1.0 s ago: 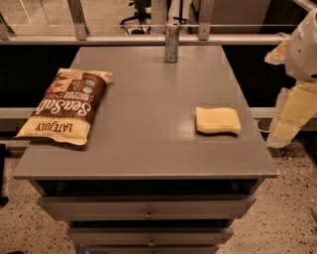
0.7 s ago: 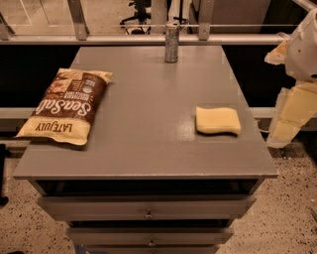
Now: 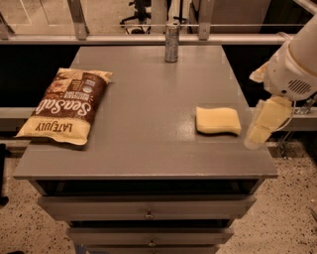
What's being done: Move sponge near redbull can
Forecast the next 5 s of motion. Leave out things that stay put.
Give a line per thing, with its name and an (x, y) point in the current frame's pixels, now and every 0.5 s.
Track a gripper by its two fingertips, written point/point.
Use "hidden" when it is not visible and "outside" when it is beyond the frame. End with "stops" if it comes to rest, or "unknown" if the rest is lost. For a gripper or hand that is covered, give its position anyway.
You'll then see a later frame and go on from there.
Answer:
yellow sponge: (218, 121) (218, 121) (218, 121) (217, 117) (220, 106) (220, 103) (217, 95) (210, 80) (200, 64) (196, 61) (195, 60)
robot gripper: (250, 146)/(251, 77) (234, 144)/(239, 90) (224, 141)/(232, 99) (223, 131)/(228, 105) (225, 119)/(231, 97) (225, 116)/(230, 95) (221, 107)/(227, 87) (214, 91)/(220, 74) (204, 75)/(210, 59) (199, 71)/(205, 55) (197, 69)/(203, 54)

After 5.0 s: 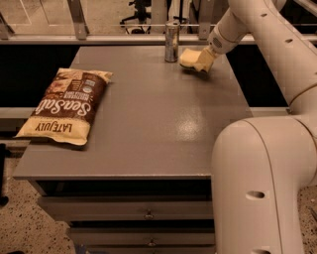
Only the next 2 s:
robot gripper: (197, 69)/(203, 54) (194, 67)/(199, 52) (191, 67)/(199, 50) (188, 69)/(200, 48) (185, 70)/(201, 47)

